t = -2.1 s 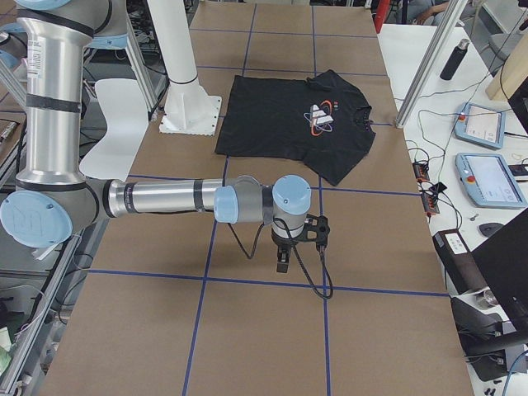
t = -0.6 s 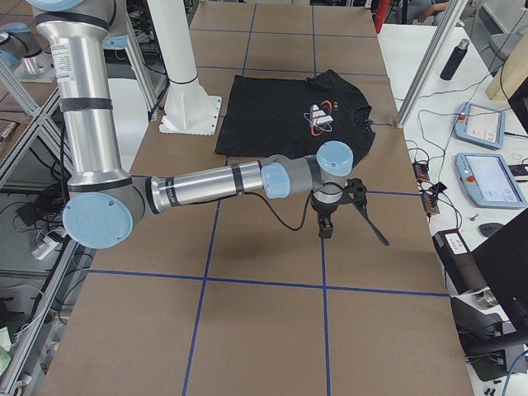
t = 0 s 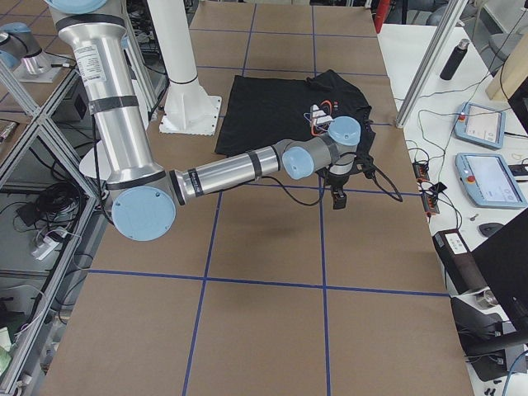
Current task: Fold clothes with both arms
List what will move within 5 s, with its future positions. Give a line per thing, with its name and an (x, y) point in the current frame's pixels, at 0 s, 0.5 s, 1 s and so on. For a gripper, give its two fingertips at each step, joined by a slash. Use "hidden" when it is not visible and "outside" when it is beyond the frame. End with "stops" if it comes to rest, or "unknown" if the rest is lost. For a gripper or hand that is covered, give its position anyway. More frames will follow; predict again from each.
robot's right gripper: (329, 186)/(336, 207) (337, 171)/(344, 191) (342, 165)/(347, 183) (336, 170)/(340, 186) (333, 174)/(336, 186) (332, 178)/(335, 188) (332, 179)/(334, 188) (332, 180)/(334, 187) (333, 181)/(333, 182) (339, 167)/(339, 167) (341, 142)/(341, 143)

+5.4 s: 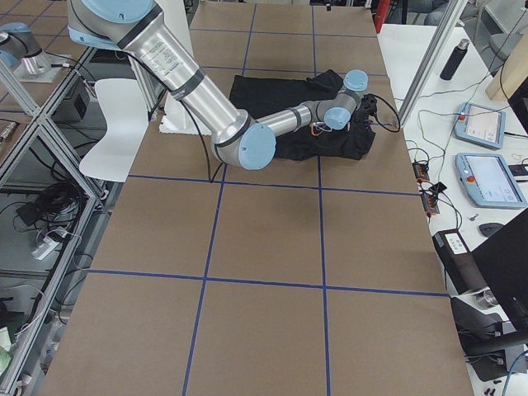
robot's left gripper: (331, 6)/(328, 12) (331, 6)/(328, 12) (331, 6)/(328, 12) (332, 10)/(330, 15) (329, 32)/(328, 35) (333, 50)/(333, 54) (334, 62)/(334, 67) (333, 67)/(333, 72) stops
robot's right gripper: (343, 129)/(343, 129) (349, 124)/(349, 124) (351, 122)/(351, 124) (359, 111)/(362, 127) (364, 113)/(366, 132) (354, 124)/(355, 144) (349, 123)/(350, 142) stops

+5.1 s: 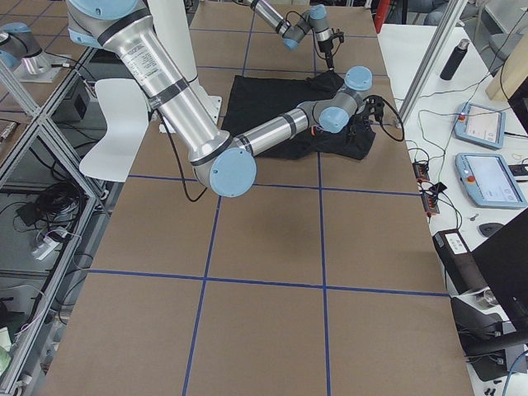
robot's left gripper: (332, 70)/(331, 74) (331, 70)/(331, 75) (332, 72)/(331, 74) (332, 72)/(332, 73) (331, 71)/(331, 71) (333, 86)/(333, 86) (342, 97)/(342, 97) (344, 98)/(345, 98) (340, 94)/(346, 95) (323, 79)/(331, 80) (304, 58)/(309, 60)
robot's right gripper: (347, 122)/(348, 141) (347, 122)/(348, 141) (347, 122)/(348, 141) (347, 122)/(348, 141) (347, 122)/(348, 142) (347, 123)/(348, 142) (346, 124)/(347, 143) (346, 125)/(346, 144) (344, 125)/(345, 145) (330, 129)/(328, 150) (293, 131)/(289, 150)

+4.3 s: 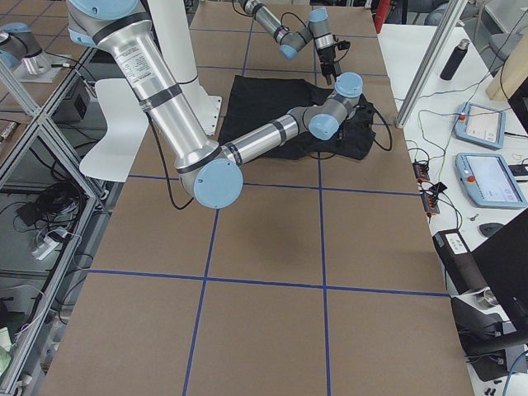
robot's left gripper: (330, 86)/(338, 86) (312, 67)/(318, 68) (299, 53)/(303, 54) (298, 51)/(301, 52) (297, 49)/(300, 50) (297, 48)/(300, 50) (298, 48)/(301, 50) (298, 48)/(301, 50) (298, 48)/(301, 50) (295, 48)/(297, 50) (275, 52)/(276, 53)
robot's right gripper: (338, 125)/(338, 145) (311, 133)/(308, 154) (269, 130)/(264, 149) (237, 133)/(233, 149) (223, 140)/(219, 156) (219, 144)/(217, 156) (217, 146)/(215, 156) (217, 147)/(216, 155) (217, 151)/(217, 152) (218, 141)/(218, 141) (220, 132)/(219, 133)

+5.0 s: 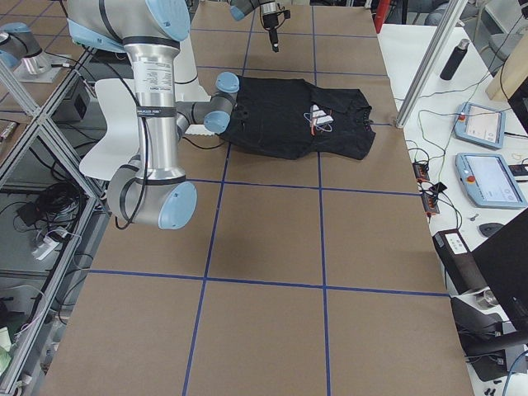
robot's left gripper: (275, 52)/(277, 53) (251, 65)/(254, 67) (241, 72)/(243, 74) (239, 73)/(242, 76) (237, 74)/(240, 77) (237, 77)/(239, 80) (237, 78)/(239, 81) (237, 79)/(239, 81) (238, 80)/(238, 80) (237, 76)/(237, 76) (232, 67)/(232, 67)
robot's right gripper: (220, 133)/(219, 133) (221, 126)/(221, 126) (222, 122)/(222, 123) (222, 120)/(222, 120) (222, 119)/(222, 120) (222, 119)/(222, 120) (222, 120)/(221, 120) (221, 120)/(221, 120) (221, 120)/(221, 120) (220, 119)/(220, 119) (212, 116)/(212, 117)

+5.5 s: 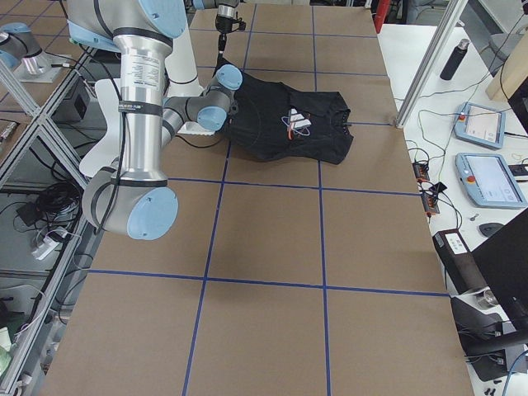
black printed T-shirt: (280, 118) (288, 120) (295, 122) (301, 124) (303, 123) (305, 123) (307, 123) stops
robot's left gripper: (220, 61)/(220, 61) (227, 54)/(227, 54) (254, 52)/(254, 52) (284, 51)/(284, 50) (300, 63)/(300, 63) (306, 67)/(306, 67) (314, 65)/(315, 65) (321, 67)/(321, 67) (324, 69)/(324, 69) (327, 70)/(327, 70) (329, 70)/(329, 70)
robot's right gripper: (196, 117)/(195, 118) (209, 116)/(209, 117) (242, 122)/(242, 123) (278, 137)/(277, 137) (305, 140)/(305, 141) (314, 136)/(314, 137) (324, 137)/(324, 138) (335, 140)/(335, 140) (340, 149)/(340, 149) (342, 150)/(342, 151) (344, 145)/(343, 145)

